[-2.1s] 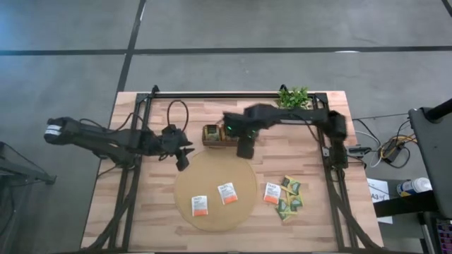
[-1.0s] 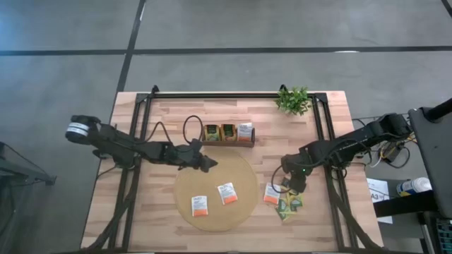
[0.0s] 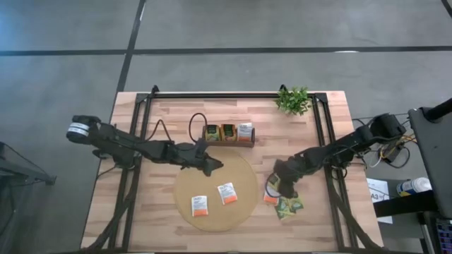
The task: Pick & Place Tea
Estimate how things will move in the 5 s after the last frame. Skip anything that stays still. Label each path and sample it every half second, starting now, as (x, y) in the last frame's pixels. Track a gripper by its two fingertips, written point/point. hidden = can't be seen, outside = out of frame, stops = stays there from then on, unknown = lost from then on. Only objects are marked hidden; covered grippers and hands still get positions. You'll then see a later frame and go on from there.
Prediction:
green tea bag: (275, 181) (266, 166) (264, 169) (265, 169) (265, 169) (264, 169) (263, 170) (262, 171) (260, 168) (240, 155) (219, 141)
robot's left gripper: (221, 163)/(224, 165) (235, 168)/(238, 170) (256, 176)/(259, 179) (262, 183)/(265, 185) (264, 176)/(267, 179) (258, 171)/(261, 174) (257, 172)/(260, 175) (256, 171)/(259, 174) (256, 169)/(259, 173) (235, 156)/(239, 159) (199, 143)/(203, 144)
robot's right gripper: (282, 187)/(284, 182) (266, 173)/(269, 170) (274, 169)/(277, 167) (270, 163)/(273, 161) (270, 162)/(273, 159) (269, 160)/(272, 158) (265, 165)/(268, 162) (263, 169)/(265, 167) (263, 167)/(263, 167) (250, 154)/(250, 154) (223, 139)/(223, 139)

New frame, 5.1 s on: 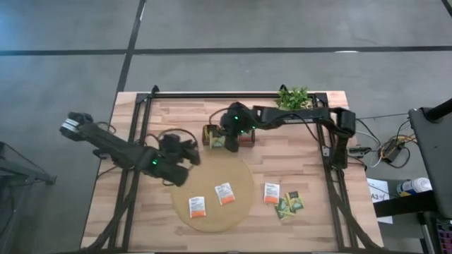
green tea bag: (217, 140) (211, 131) (212, 132) stops
robot's left gripper: (195, 141)/(199, 142) (180, 134)/(183, 135) (178, 129)/(181, 130) (177, 129)/(180, 130) (177, 129)/(180, 130) (177, 129)/(180, 130) (177, 129)/(181, 130) (180, 133)/(183, 135) (194, 173)/(196, 177) (193, 214)/(195, 216) (200, 221)/(204, 222)
robot's right gripper: (221, 136)/(221, 136) (213, 127)/(214, 127) (215, 127)/(215, 127) (216, 127)/(216, 127) (214, 126)/(214, 125) (215, 134)/(215, 134) (215, 137)/(215, 134) (217, 138)/(218, 131) (219, 161)/(220, 156) (212, 182)/(212, 177) (205, 195)/(205, 189)

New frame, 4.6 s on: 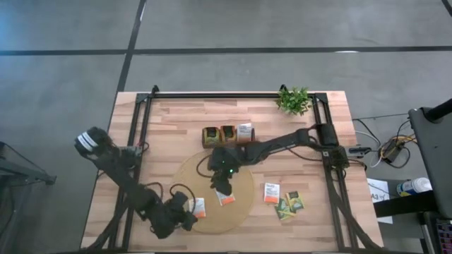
green tea bag: (211, 135) (211, 135) (211, 135) (211, 135) (211, 135) (213, 133) (214, 130) stops
white and orange tea bag: (197, 208) (197, 208) (195, 208) (195, 207) (195, 205) (194, 199) (197, 194) (198, 191) (198, 191) (199, 182) (217, 146)
white and orange tea bag: (225, 195) (225, 195) (225, 195) (225, 195) (225, 194) (226, 192) (228, 190) (230, 189) stops
round tan placemat: (213, 191) (213, 191) (213, 191) (213, 191) (213, 191) (214, 188) (217, 186) (219, 184) stops
robot's left gripper: (195, 219)/(198, 221) (200, 220)/(204, 221) (195, 218)/(199, 219) (197, 216)/(200, 218) (189, 215)/(193, 217) (189, 208)/(193, 209) (191, 204)/(194, 206) (193, 201)/(197, 203) (194, 200)/(198, 202) (200, 199)/(203, 200) (193, 179)/(196, 181)
robot's right gripper: (211, 187)/(212, 181) (204, 196)/(204, 191) (199, 200)/(199, 194) (199, 197)/(199, 192) (199, 198)/(199, 193) (199, 196)/(199, 191) (198, 190)/(200, 186) (196, 190)/(198, 186) (197, 191)/(198, 189) (196, 181)/(196, 181) (219, 146)/(219, 146)

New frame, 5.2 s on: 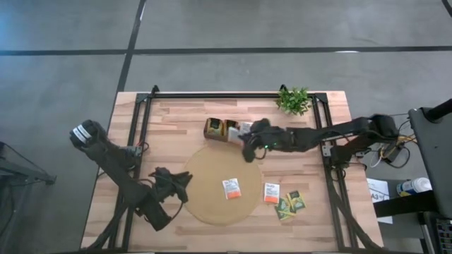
white and orange tea bag: (236, 136) (246, 131) stops
robot's left gripper: (190, 174)/(193, 176) (183, 164)/(186, 167) (182, 164)/(185, 166) (182, 164)/(185, 166) (182, 164)/(185, 165) (194, 174)/(196, 175) (223, 195)/(226, 199) (233, 200)/(235, 203) (232, 194)/(234, 198) stops
robot's right gripper: (237, 137)/(237, 137) (249, 129)/(249, 129) (247, 133)/(247, 133) (250, 132)/(251, 131) (249, 133)/(251, 129) (243, 151)/(243, 148) (242, 174)/(243, 171) (237, 181)/(238, 177) (234, 182)/(235, 177) (232, 181)/(233, 176) (233, 189)/(233, 185)

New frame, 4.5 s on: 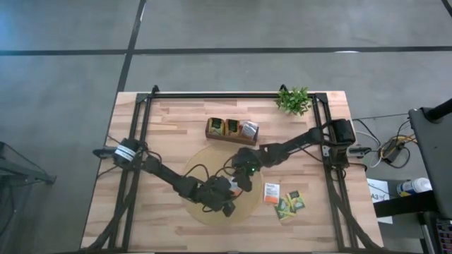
white and orange tea bag: (234, 187) (233, 187) (233, 188) (232, 188) (232, 188) (232, 183) (242, 136) (248, 129) stops
robot's left gripper: (232, 195)/(234, 198) (231, 194)/(233, 198) (231, 193)/(233, 196) (230, 193)/(233, 197) (231, 192)/(233, 196) (230, 190)/(233, 194) (218, 173)/(222, 176) (218, 171)/(221, 174) stops
robot's right gripper: (232, 181)/(233, 176) (233, 189)/(233, 185) (232, 188)/(232, 185) (230, 185)/(230, 183) (231, 185)/(231, 183) (234, 179)/(234, 179) (243, 138)/(243, 138) (252, 126)/(252, 126) (250, 129)/(250, 129) (252, 132)/(252, 132) (251, 138)/(251, 137)

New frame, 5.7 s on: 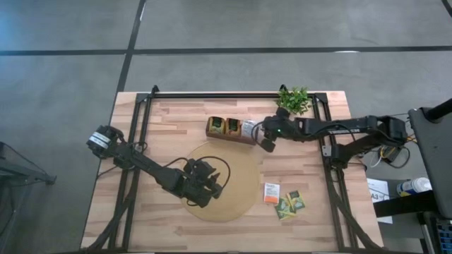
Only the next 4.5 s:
white and orange tea bag: (271, 193) (271, 193) (271, 193) (271, 193) (272, 193) (272, 192) (270, 190) (269, 189) (262, 166) (253, 138)
robot's left gripper: (216, 169)/(220, 173) (222, 177)/(225, 181) (251, 191)/(253, 195) (267, 204)/(268, 209) (271, 201)/(272, 205) (266, 200)/(267, 204) (265, 199)/(267, 203) (264, 196)/(266, 201) (256, 173)/(259, 178) (227, 147)/(231, 150)
robot's right gripper: (260, 130)/(263, 126) (276, 170)/(277, 166) (277, 183)/(279, 178) (279, 185)/(283, 182) (279, 187)/(283, 184) (278, 189)/(282, 187) (274, 190)/(277, 187) (271, 187)/(271, 186) (265, 167)/(265, 167) (257, 141)/(257, 141)

